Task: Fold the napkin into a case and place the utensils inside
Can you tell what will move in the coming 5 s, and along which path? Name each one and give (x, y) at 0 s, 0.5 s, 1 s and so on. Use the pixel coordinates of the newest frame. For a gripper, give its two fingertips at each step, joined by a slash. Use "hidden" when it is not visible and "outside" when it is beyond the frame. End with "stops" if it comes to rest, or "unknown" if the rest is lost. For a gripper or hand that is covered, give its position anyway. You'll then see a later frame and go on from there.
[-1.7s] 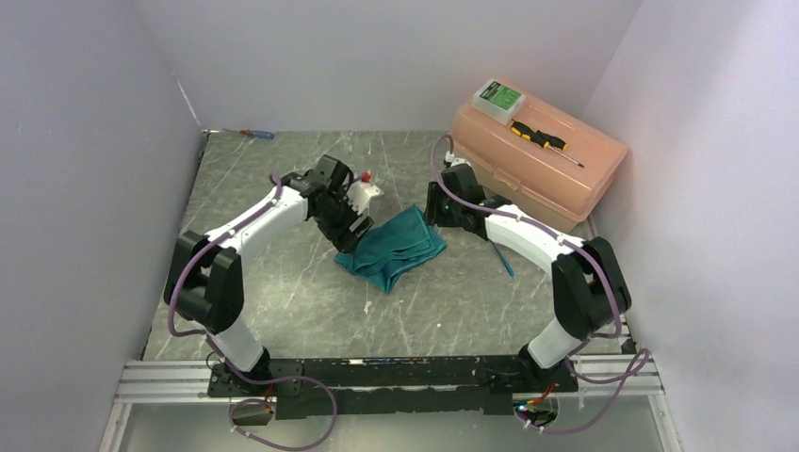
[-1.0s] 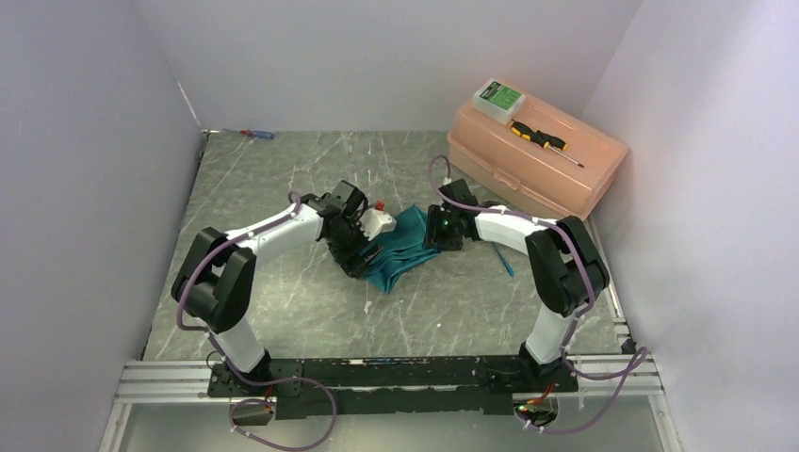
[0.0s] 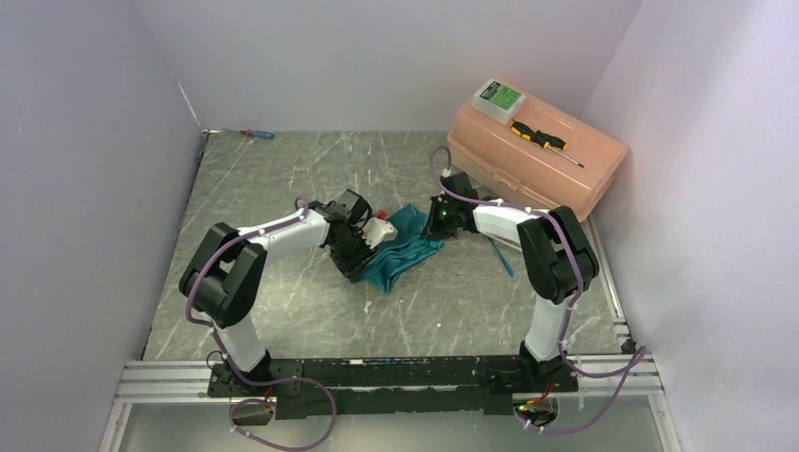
left gripper: (351, 281)/(361, 276) (357, 272)/(368, 266) (360, 271)/(371, 265) (362, 272)/(374, 265) (365, 273)/(376, 265) (367, 275)/(377, 267) (366, 275)/(376, 268) (362, 280)/(372, 273) (375, 282)/(386, 275) (388, 291)/(400, 285) (389, 293)/(401, 288)
right gripper: (423, 235)/(431, 238) (422, 212)/(430, 217) (425, 214)/(432, 219) (428, 219)/(436, 224) (430, 223)/(438, 228) (425, 217)/(435, 222) (408, 201)/(418, 207) (395, 206)/(404, 210) (397, 207)/(405, 211) stops

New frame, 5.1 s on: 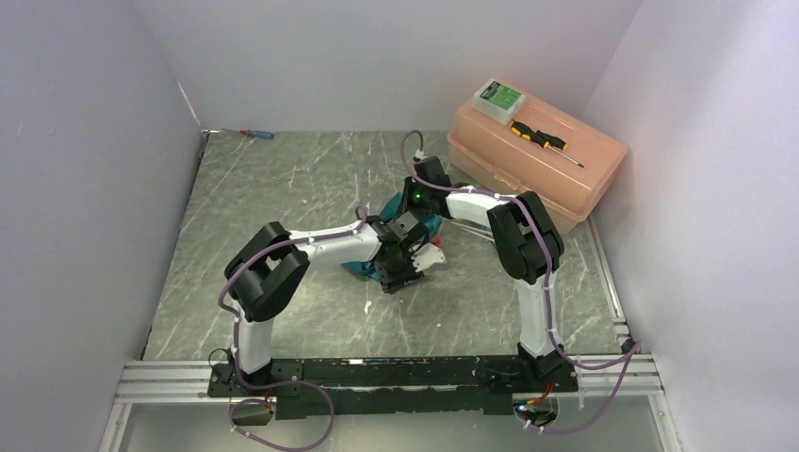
teal cloth napkin: (392, 240) (392, 245) (392, 252) (386, 265) (385, 267) (380, 266) (376, 265) stops
left gripper: (388, 292)/(399, 288) (374, 293)/(385, 290) (360, 295)/(371, 293) (340, 302)/(351, 302) (336, 299)/(347, 299) (334, 284)/(345, 283) (331, 270)/(343, 266) (332, 263)/(344, 259) stops
right gripper: (402, 209)/(409, 214) (405, 219)/(413, 224) (407, 230)/(416, 235) (400, 246)/(409, 251) (374, 216)/(382, 222) (372, 232)/(379, 237) (370, 249)/(377, 254) (368, 253)/(375, 258) (368, 252)/(374, 257) (359, 258)/(366, 263) (353, 266)/(360, 273)

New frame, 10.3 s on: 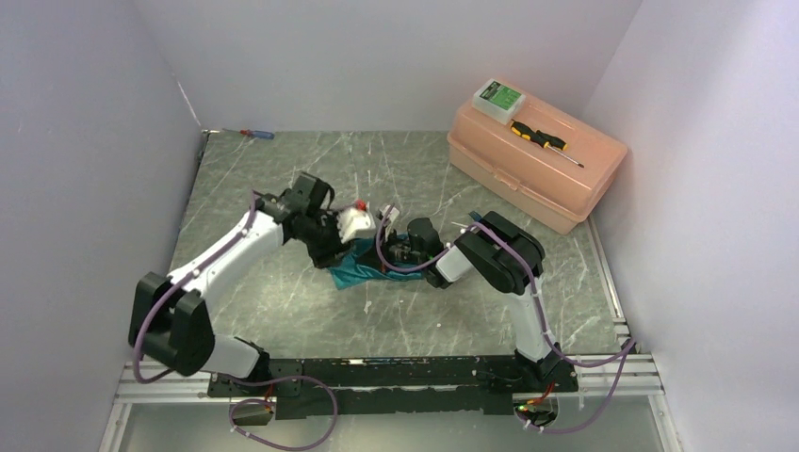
left gripper: (322, 267)/(337, 262) (327, 291)/(341, 291) (327, 291)/(339, 293) (325, 289)/(336, 288) (324, 288)/(335, 286) (323, 285)/(335, 283) (322, 283)/(334, 279) (321, 282)/(332, 278) (321, 278)/(332, 274) (318, 275)/(330, 269) (316, 260)/(326, 255)
right gripper: (355, 258)/(361, 265) (355, 258)/(361, 265) (355, 258)/(361, 265) (355, 258)/(361, 265) (353, 263)/(360, 269) (351, 270)/(358, 276) (348, 278)/(355, 283) (345, 272)/(352, 278) (346, 265)/(353, 271) (342, 272)/(350, 279) (344, 273)/(352, 280)

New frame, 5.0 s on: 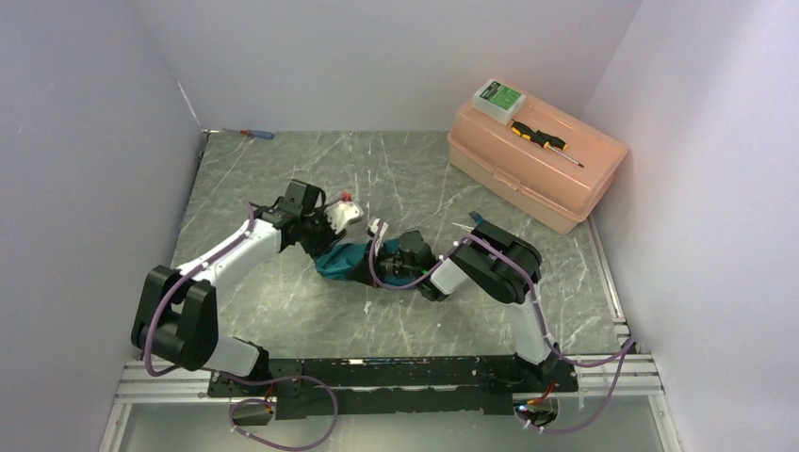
right gripper: (345, 273)/(352, 280) (345, 273)/(352, 279) (344, 272)/(352, 278) (343, 269)/(351, 275) (348, 263)/(355, 269) (344, 254)/(351, 259) stops

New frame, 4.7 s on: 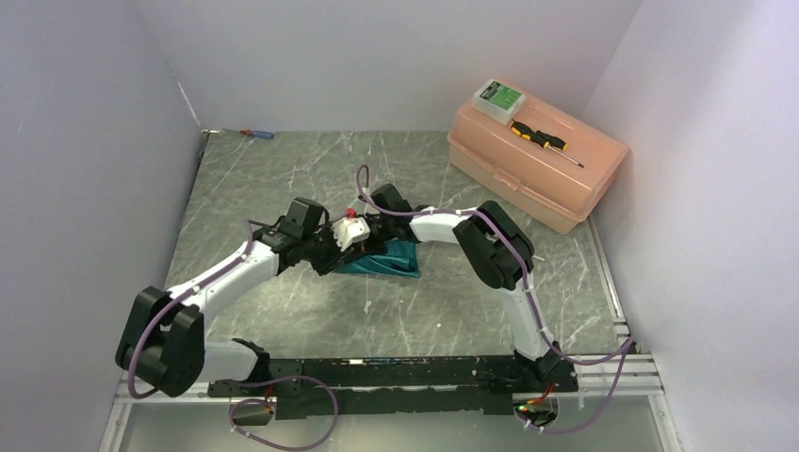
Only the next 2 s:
left gripper: (322, 275)/(333, 268) (321, 271)/(331, 265) (320, 266)/(330, 260) (320, 260)/(330, 256) (320, 255)/(330, 251)

